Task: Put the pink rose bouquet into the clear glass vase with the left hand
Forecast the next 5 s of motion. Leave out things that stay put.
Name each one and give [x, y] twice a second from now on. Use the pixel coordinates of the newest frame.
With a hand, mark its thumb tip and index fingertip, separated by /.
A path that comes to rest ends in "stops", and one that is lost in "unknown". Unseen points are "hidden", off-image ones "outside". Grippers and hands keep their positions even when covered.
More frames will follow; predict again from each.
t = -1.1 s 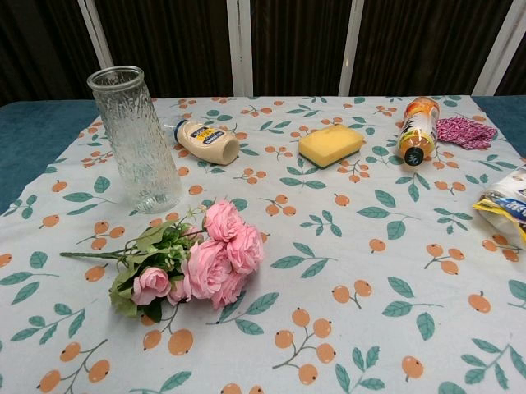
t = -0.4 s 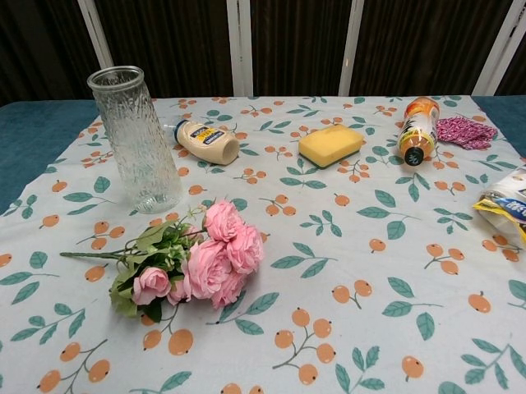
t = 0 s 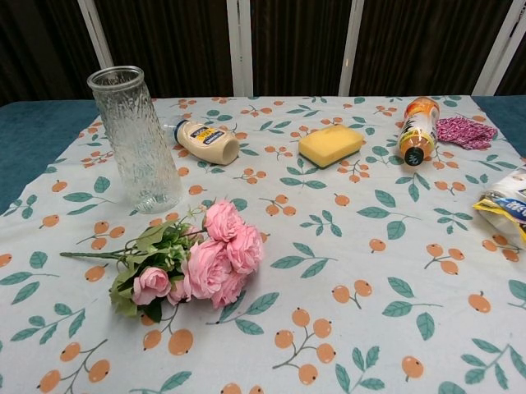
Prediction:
pink rose bouquet: [186, 259] [186, 259] [186, 259] [187, 255] [185, 254] [176, 231] [201, 100] hidden hidden hidden hidden
left robot hand: outside [0, 234]/[21, 148] [80, 295]/[118, 198] [159, 295]/[182, 209] [182, 282]/[203, 227] [171, 246]/[190, 201] [172, 121]/[196, 45] outside outside outside outside

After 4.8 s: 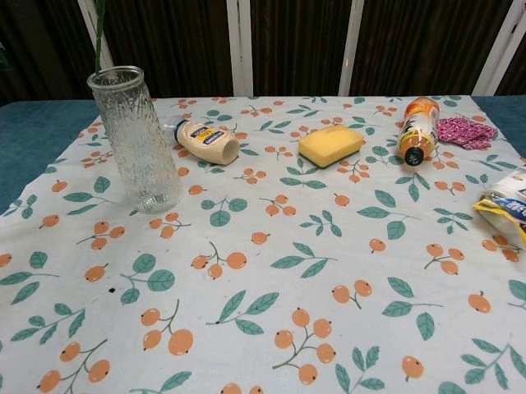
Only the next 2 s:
pink rose bouquet: hidden [113, 10] [119, 36] [98, 44] [93, 45]

